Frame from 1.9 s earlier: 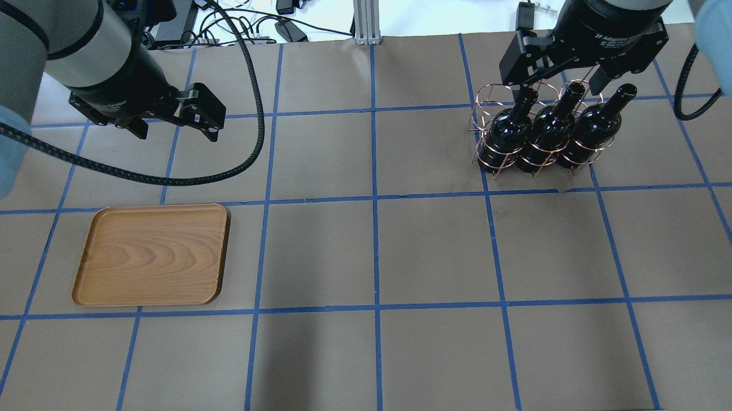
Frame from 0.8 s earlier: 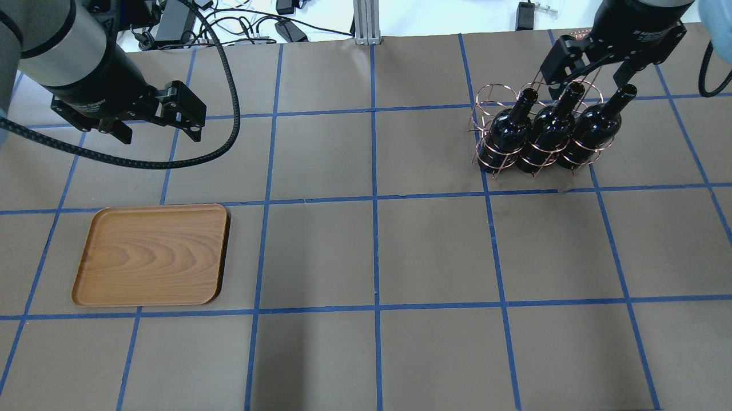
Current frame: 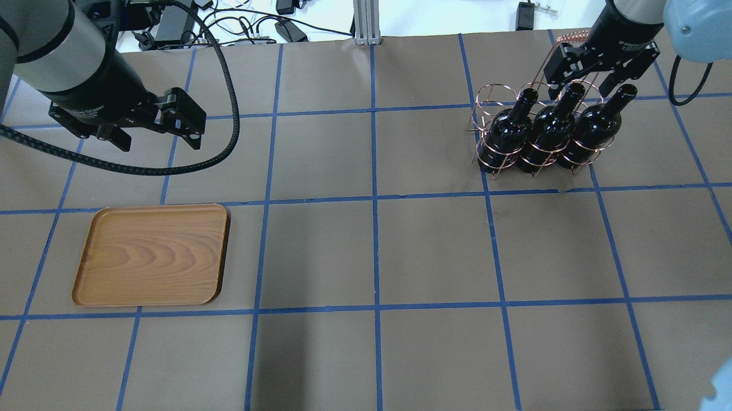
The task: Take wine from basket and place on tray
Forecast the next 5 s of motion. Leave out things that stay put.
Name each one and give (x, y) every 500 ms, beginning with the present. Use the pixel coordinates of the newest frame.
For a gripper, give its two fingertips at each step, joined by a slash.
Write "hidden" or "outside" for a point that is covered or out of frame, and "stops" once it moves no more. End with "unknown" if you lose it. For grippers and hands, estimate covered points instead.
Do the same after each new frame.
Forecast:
dark wine bottle: (550, 130) (550, 130) (558, 114) (544, 120) (502, 156) (461, 192) (416, 213) (371, 233) (351, 246) stops
robot's left gripper: (132, 144)/(196, 142) (132, 146)/(197, 143) (132, 146)/(196, 143) (131, 147)/(196, 144) (125, 151)/(190, 148) (123, 156)/(188, 153) (115, 152)/(180, 151) (77, 147)/(140, 150) (52, 147)/(115, 151) (54, 148)/(117, 151) (72, 148)/(134, 152)
robot's right gripper: (556, 90)/(603, 88) (557, 92)/(588, 92) (568, 81)/(587, 80) (596, 43)/(619, 40) (564, 110)/(588, 108) (453, 154)/(475, 155) (367, 191)/(387, 195) (333, 212)/(352, 217) (330, 213)/(349, 218) (319, 200)/(368, 210) (373, 155)/(434, 160)

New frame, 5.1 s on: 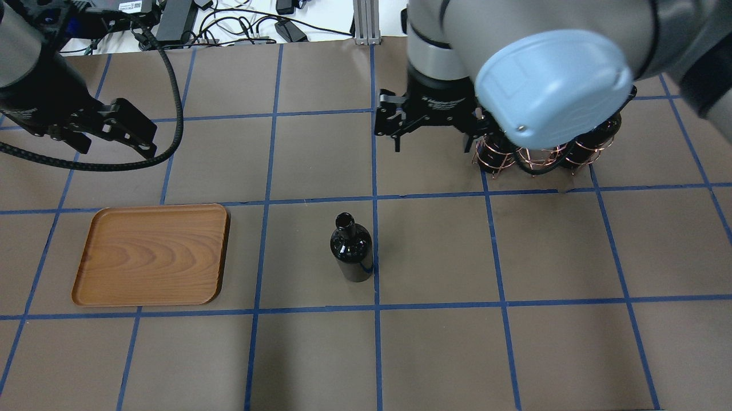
dark wine bottle: (352, 248) (352, 248) (352, 248) (352, 248) (352, 248) (352, 248) (352, 248) (353, 248) (354, 247) (355, 247) (337, 233)
robot's left gripper: (89, 148)/(150, 153) (172, 162)/(232, 167) (248, 188)/(307, 196) (297, 199)/(351, 211) (315, 213)/(363, 225) (322, 217)/(366, 229) (327, 221)/(366, 232) (326, 222)/(364, 234) (330, 225)/(362, 235) (338, 227)/(357, 232) (330, 217)/(348, 222)
robot's right gripper: (401, 143)/(463, 144) (475, 121)/(541, 116) (484, 115)/(552, 109) (485, 108)/(554, 103) (486, 108)/(555, 103) (486, 109)/(556, 104) (487, 102)/(557, 97) (494, 93)/(564, 90) stops

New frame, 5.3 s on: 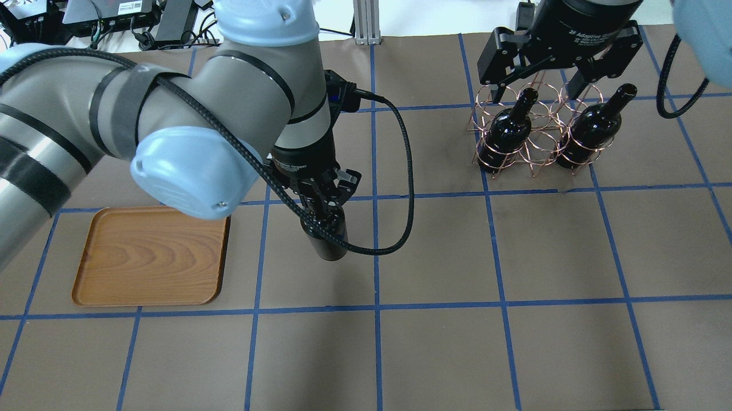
dark wine bottle: (325, 225) (252, 210) (179, 196) (136, 196) (122, 210) (116, 222) (118, 229) stops
robot's left gripper: (310, 202)/(328, 207) (241, 170)/(260, 174) (146, 153)/(166, 157) (85, 172)/(102, 175) (75, 187)/(91, 190) (72, 198)/(88, 201) (74, 204)/(90, 206) (75, 206)/(91, 208) (75, 206)/(92, 209) (46, 213)/(89, 214) (49, 191)/(112, 183)

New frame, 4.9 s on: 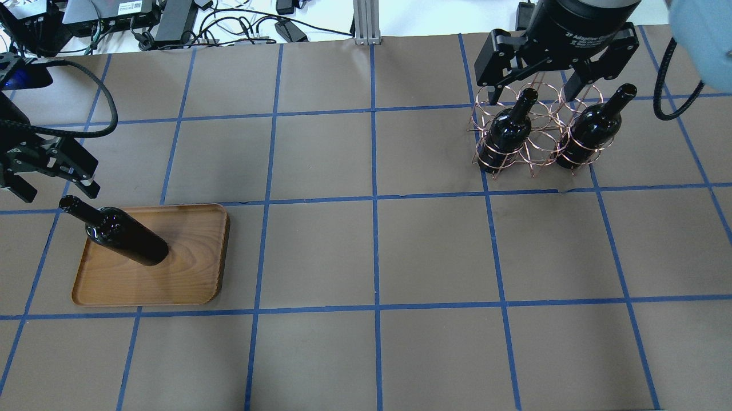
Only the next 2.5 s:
robot's left gripper: (36, 198)/(95, 193) (107, 170)/(171, 162) (160, 158)/(222, 160) stops

